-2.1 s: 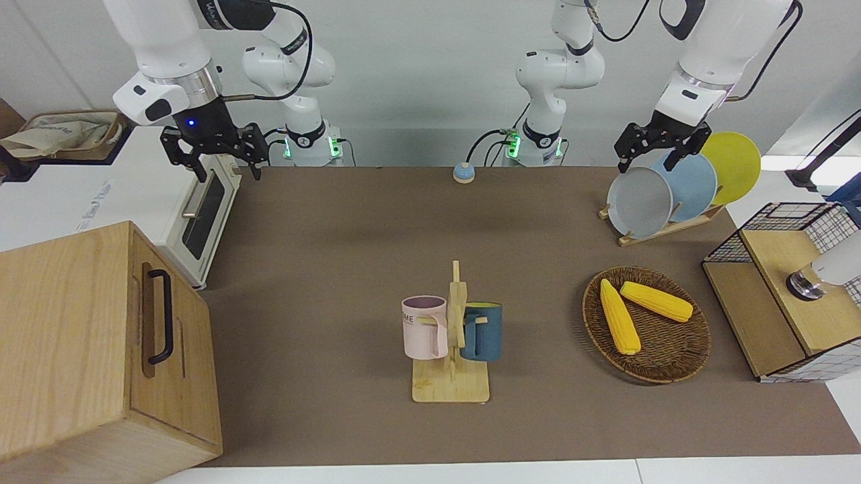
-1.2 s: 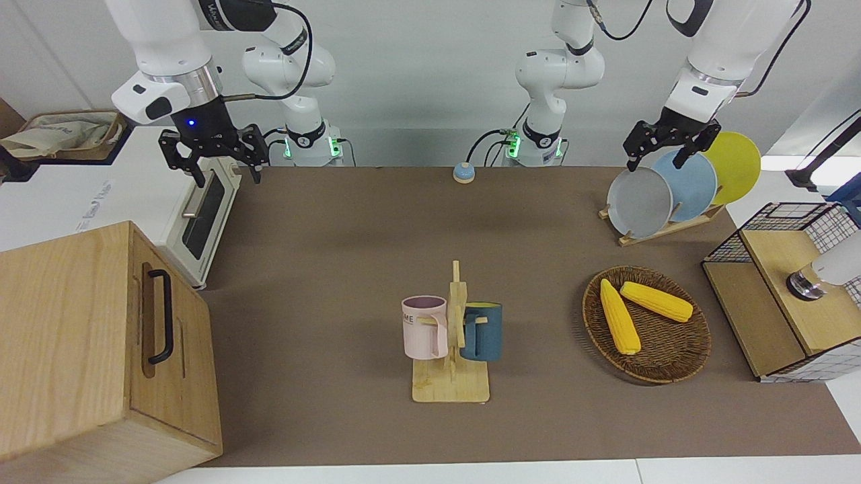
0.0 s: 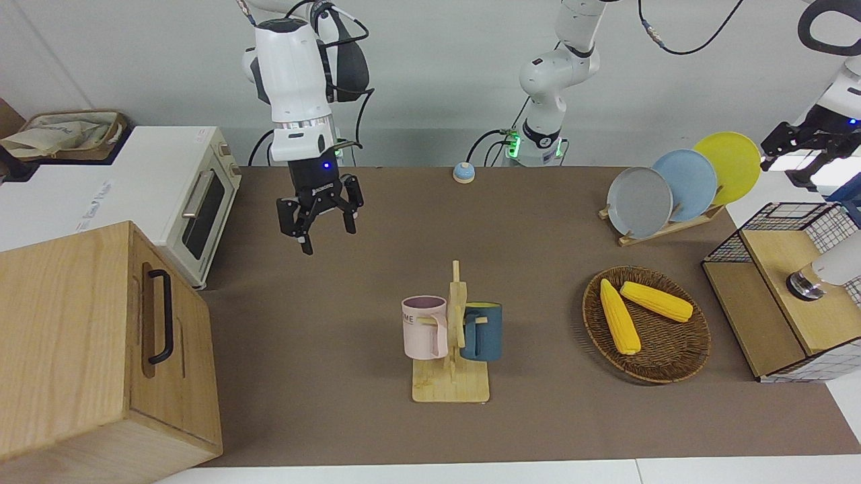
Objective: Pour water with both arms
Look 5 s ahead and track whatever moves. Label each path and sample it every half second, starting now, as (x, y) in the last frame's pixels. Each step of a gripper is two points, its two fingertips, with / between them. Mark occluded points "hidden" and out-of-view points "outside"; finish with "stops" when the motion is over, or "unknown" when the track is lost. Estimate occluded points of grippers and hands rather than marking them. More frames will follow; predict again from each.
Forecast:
left gripper: (309, 254)/(354, 233) (338, 267)/(375, 244) (350, 289)/(386, 265) (354, 300)/(394, 277) (370, 315)/(410, 289) (381, 325)/(415, 298) (391, 336)/(421, 307) (402, 334)/(420, 308) (404, 335)/(418, 309) stops
right gripper: (764, 169)/(802, 180) (792, 192)/(832, 200) (804, 228)/(845, 226) (803, 244)/(846, 239) (801, 251)/(845, 244) (802, 257)/(846, 247) (803, 263)/(848, 250) (808, 271)/(847, 253) (813, 277)/(845, 255) (819, 279)/(843, 255) (825, 281)/(841, 255)

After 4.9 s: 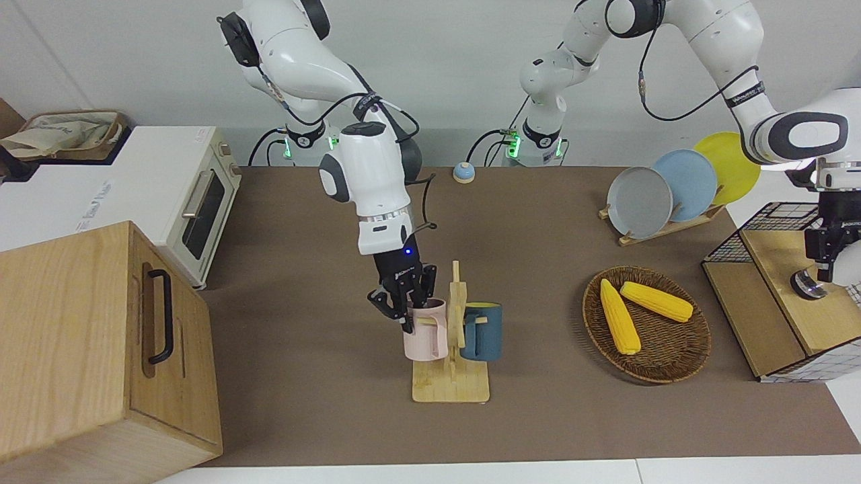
pink mug: (425, 329) (425, 328) (424, 327) (424, 327) (425, 324) (425, 322) (425, 321) (424, 318) (422, 315) (421, 313) (416, 313)
left gripper: (409, 332)/(417, 311) (410, 331)/(417, 310) (409, 329)/(416, 309) (409, 329)/(416, 309) (408, 327)/(416, 306) (408, 325)/(416, 305) (407, 324)/(416, 304) (406, 323)/(414, 302) (405, 321)/(413, 300) (404, 319)/(411, 298) (399, 319)/(406, 297)

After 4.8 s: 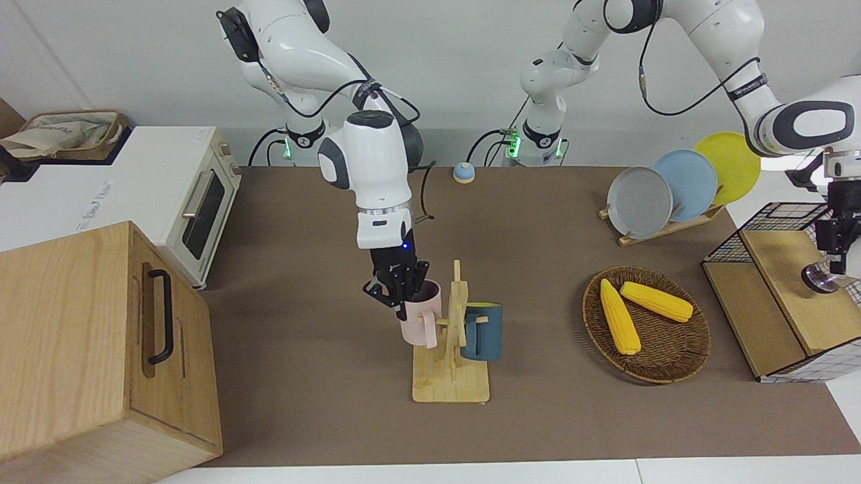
pink mug: (420, 313) (410, 312) (396, 312) (382, 313) (361, 312) (328, 301) (320, 279) (374, 252) (433, 227) (470, 211) (491, 219)
white bottle with silver cap: (856, 258) (857, 257) (857, 250) (858, 243) (854, 233) (839, 219) (819, 205) (791, 191) (759, 177) (730, 165) (703, 161)
left gripper: (404, 319)/(410, 297) (392, 319)/(400, 296) (378, 320)/(386, 296) (363, 321)/(372, 297) (341, 319)/(350, 295) (306, 308)/(317, 284) (296, 286)/(307, 265) (352, 253)/(362, 237) (415, 223)/(425, 212) (455, 206)/(465, 198) (479, 213)/(489, 207)
right gripper: (835, 274)/(849, 250) (838, 273)/(850, 249) (840, 266)/(851, 242) (841, 259)/(852, 235) (836, 249)/(848, 225) (815, 238)/(831, 213) (787, 228)/(808, 201) (757, 216)/(781, 188) (726, 201)/(752, 174) (698, 187)/(725, 162) (673, 182)/(700, 159)

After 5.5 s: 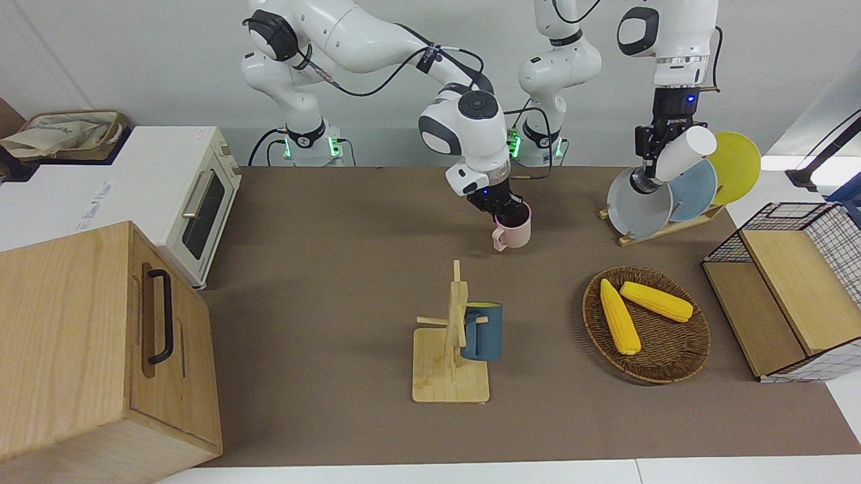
pink mug: (511, 226) (515, 231) (518, 236) stops
white bottle with silver cap: (677, 157) (673, 158) (669, 159) (666, 160) (666, 160) (666, 160) (663, 160) (639, 163) (615, 166) (595, 163) (588, 162)
left gripper: (502, 221)/(511, 215) (505, 225)/(515, 220) (508, 230)/(518, 224) (506, 234)/(523, 229) (496, 234)/(527, 233) (489, 231)/(529, 233) (480, 229)/(521, 231) (420, 232)/(464, 230) (360, 235)/(407, 229) (277, 233)/(331, 227) (214, 212)/(271, 209)
right gripper: (648, 177)/(677, 156) (644, 178)/(673, 157) (640, 179)/(670, 158) (638, 180)/(667, 159) (638, 180)/(667, 159) (638, 180)/(667, 159) (635, 180)/(665, 159) (613, 179)/(646, 163) (591, 178)/(627, 166) (570, 174)/(608, 164) (563, 172)/(602, 164)

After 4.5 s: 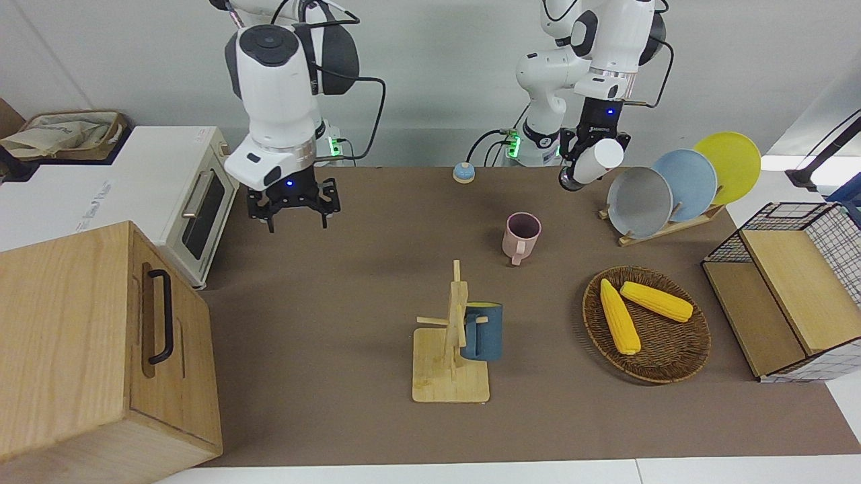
white bottle with silver cap: (593, 163) (587, 162) (578, 162) (562, 165) (551, 172) (543, 179) (534, 187) stops
left gripper: (272, 233)/(326, 227) (210, 210)/(267, 208) (187, 199)/(244, 199) (190, 194)/(247, 194) (196, 191)/(252, 190) (201, 188)/(256, 187) stops
right gripper: (569, 173)/(607, 164) (563, 171)/(602, 164) (554, 170)/(592, 165) (541, 170)/(578, 168) (531, 175)/(568, 174) (523, 181)/(560, 181) (515, 187)/(553, 188) (514, 190)/(551, 191) (511, 190)/(549, 191) (510, 188)/(548, 189) (512, 182)/(549, 184)

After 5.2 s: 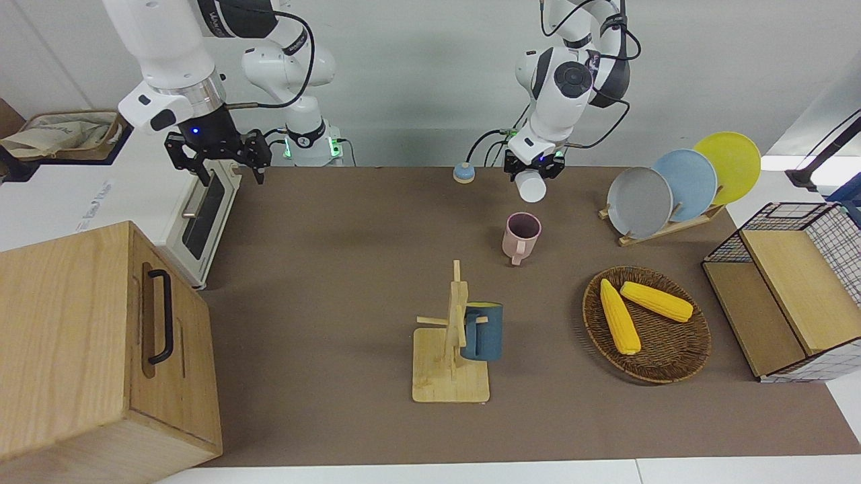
white bottle with silver cap: (530, 186) (531, 187) (533, 186) (534, 185) (537, 188) (542, 189) (580, 196) (659, 182) (754, 183) (818, 199) (856, 221)
right gripper: (513, 180)/(549, 182) (513, 181)/(550, 183) (514, 180)/(552, 182) (515, 179)/(553, 180) (518, 187)/(556, 188) (522, 190)/(559, 190) (557, 203)/(592, 196) (631, 200)/(663, 181) (719, 208)/(748, 182) (788, 223)/(810, 196) (834, 238)/(848, 214)

